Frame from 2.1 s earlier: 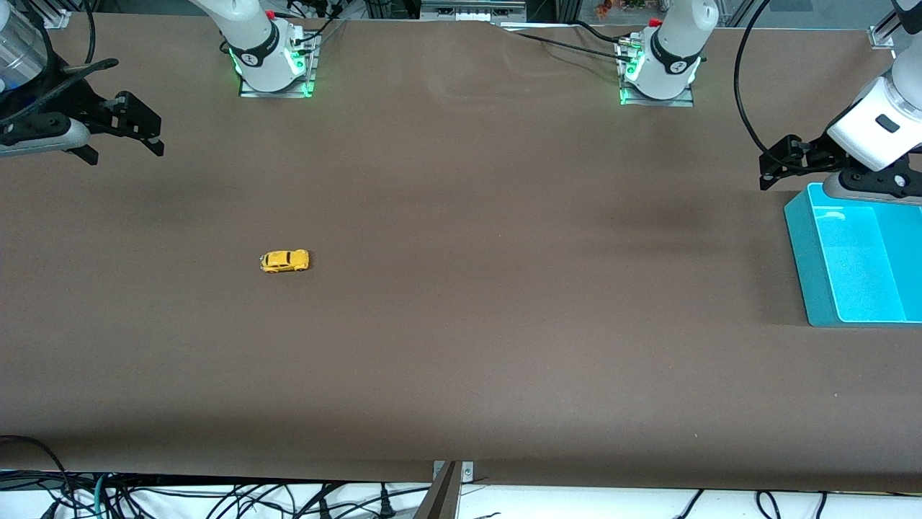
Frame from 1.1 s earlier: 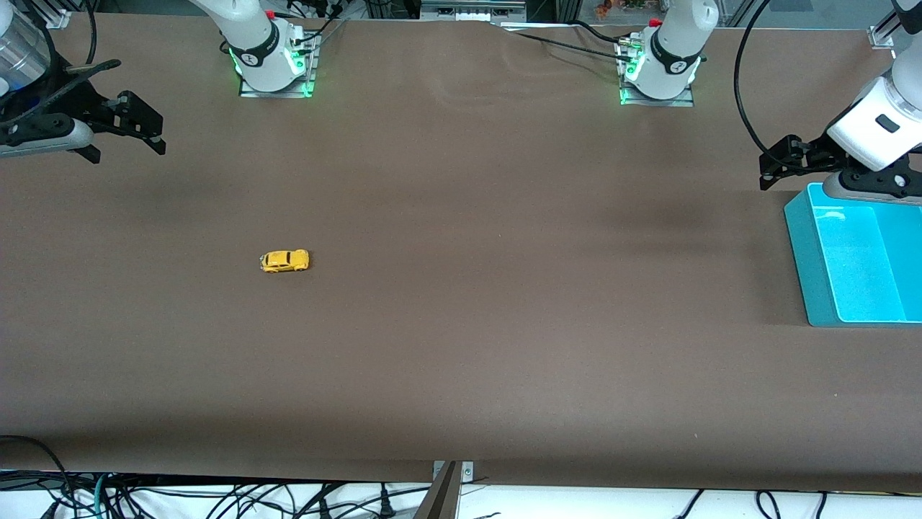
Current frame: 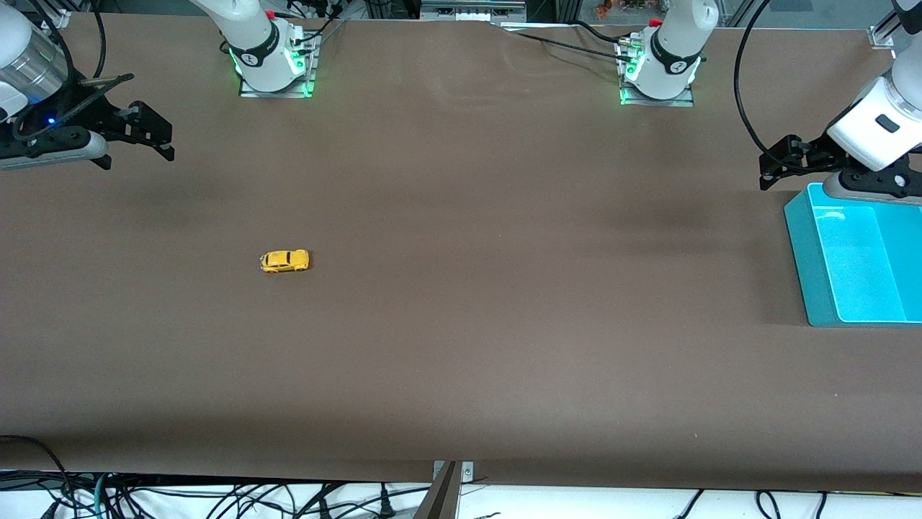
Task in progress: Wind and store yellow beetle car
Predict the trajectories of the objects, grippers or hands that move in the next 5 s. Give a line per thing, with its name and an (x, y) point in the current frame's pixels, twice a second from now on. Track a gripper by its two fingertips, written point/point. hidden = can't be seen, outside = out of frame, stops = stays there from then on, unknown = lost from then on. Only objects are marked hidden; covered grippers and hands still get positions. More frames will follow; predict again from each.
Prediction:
robot's right gripper: (111, 164)/(169, 156) (112, 165)/(170, 157) (112, 165)/(170, 157) (111, 163)/(170, 155) (153, 192)/(204, 179) (213, 226)/(252, 201) (243, 240)/(267, 206) (265, 258)/(278, 224) (280, 267)/(286, 233) (274, 275)/(278, 241) (278, 274)/(281, 245)

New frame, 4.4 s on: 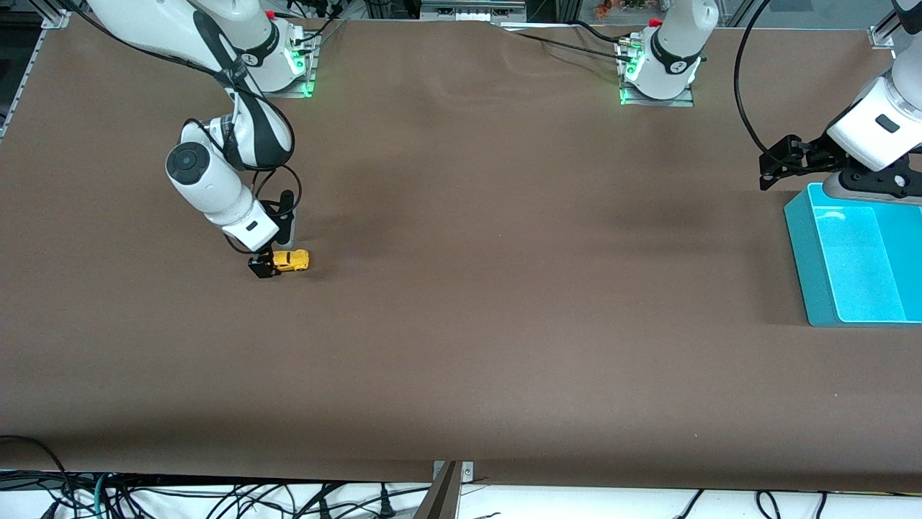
yellow beetle toy car: (285, 261) (285, 260) (284, 260) (282, 260) (270, 260) (258, 261) (245, 261) (228, 262) (210, 262) (200, 263) (192, 264)
robot's right gripper: (275, 273)/(279, 239) (277, 275)/(280, 243) (280, 269)/(282, 252) (277, 269)/(279, 253) (268, 270)/(271, 253) (256, 271)/(258, 254) (239, 272)/(240, 255) (214, 272)/(216, 256) (202, 272)/(203, 256) (200, 272)/(202, 256) (187, 273)/(189, 257)

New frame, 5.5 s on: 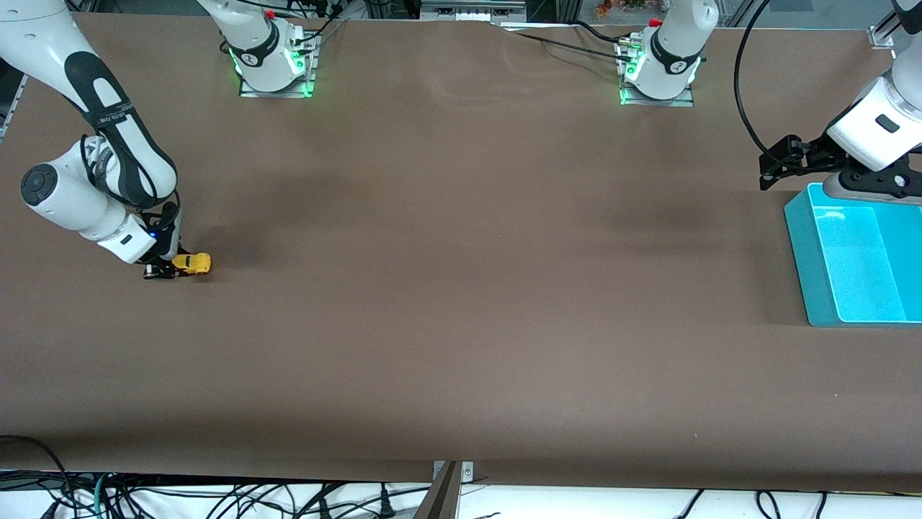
yellow beetle toy car: (187, 264) (224, 264) (352, 272) (547, 288) (700, 297) (738, 298) (777, 300) stops
robot's left gripper: (765, 184)/(826, 190) (765, 184)/(826, 190) (765, 184)/(826, 190) (765, 184)/(826, 190) (765, 184)/(826, 190) (765, 184)/(826, 190) (762, 185)/(821, 190) (760, 189)/(816, 198) (766, 202)/(812, 226) (794, 230)/(824, 269) (796, 254)/(807, 296)
robot's right gripper: (181, 273)/(184, 256) (182, 279)/(186, 244) (175, 287)/(181, 248) (166, 274)/(178, 231) (162, 270)/(186, 227) (152, 249)/(191, 212) (145, 230)/(195, 206) (128, 186)/(182, 172) (107, 172)/(163, 161) (107, 169)/(163, 159) (101, 164)/(158, 155)

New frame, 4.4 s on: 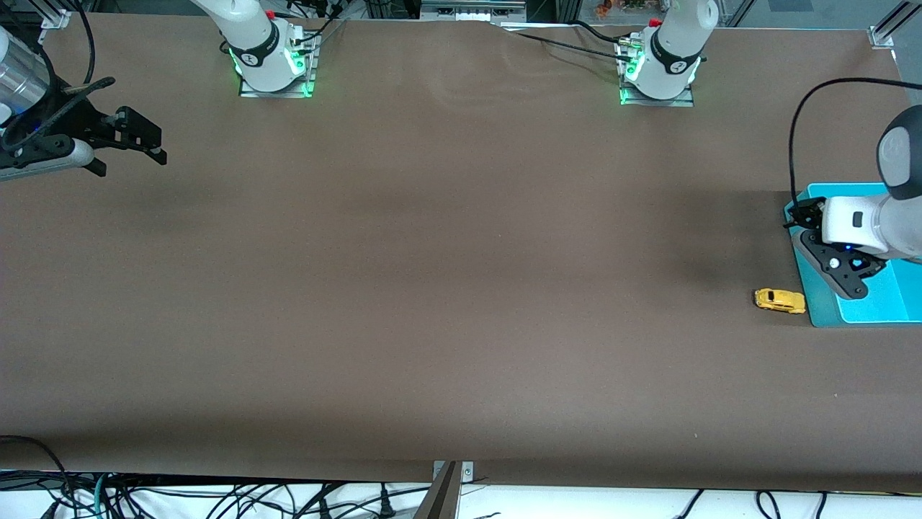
yellow beetle toy car: (779, 300) (779, 300) (779, 300) (779, 300) (779, 300) (778, 300) (775, 299) (795, 287) (855, 256) (885, 239) (870, 242)
robot's left gripper: (791, 226)/(823, 264) (796, 253)/(809, 295) (791, 277)/(793, 316) (781, 278)/(780, 315) (783, 277)/(783, 314) (780, 287)/(780, 307) (775, 289)/(774, 308) (790, 283)/(788, 304) (846, 252)/(845, 275) (900, 227)/(897, 248) (870, 234)/(869, 253)

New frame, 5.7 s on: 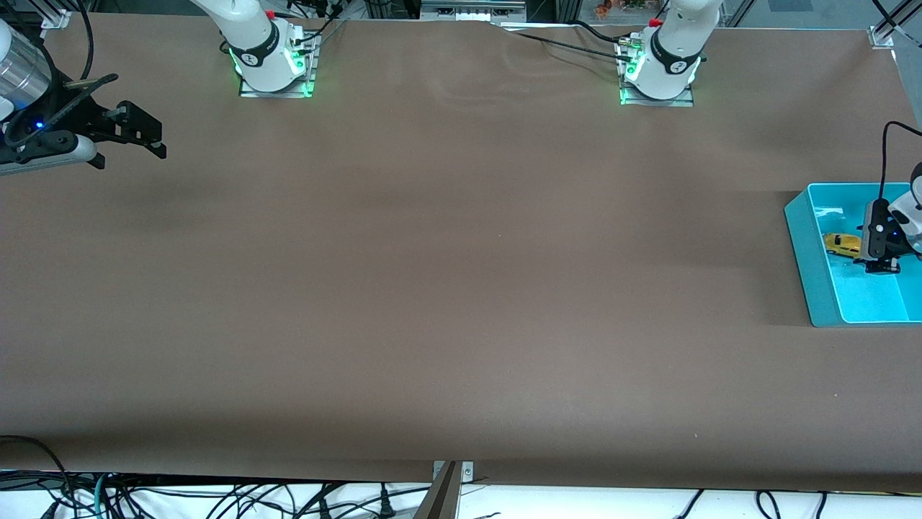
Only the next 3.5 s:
robot's left gripper: (860, 231)/(857, 261) (892, 219)/(891, 258) (906, 211)/(911, 256) (855, 208)/(868, 256) (802, 195)/(831, 242) (744, 178)/(796, 201) (762, 186)/(817, 194) (762, 187)/(818, 193)

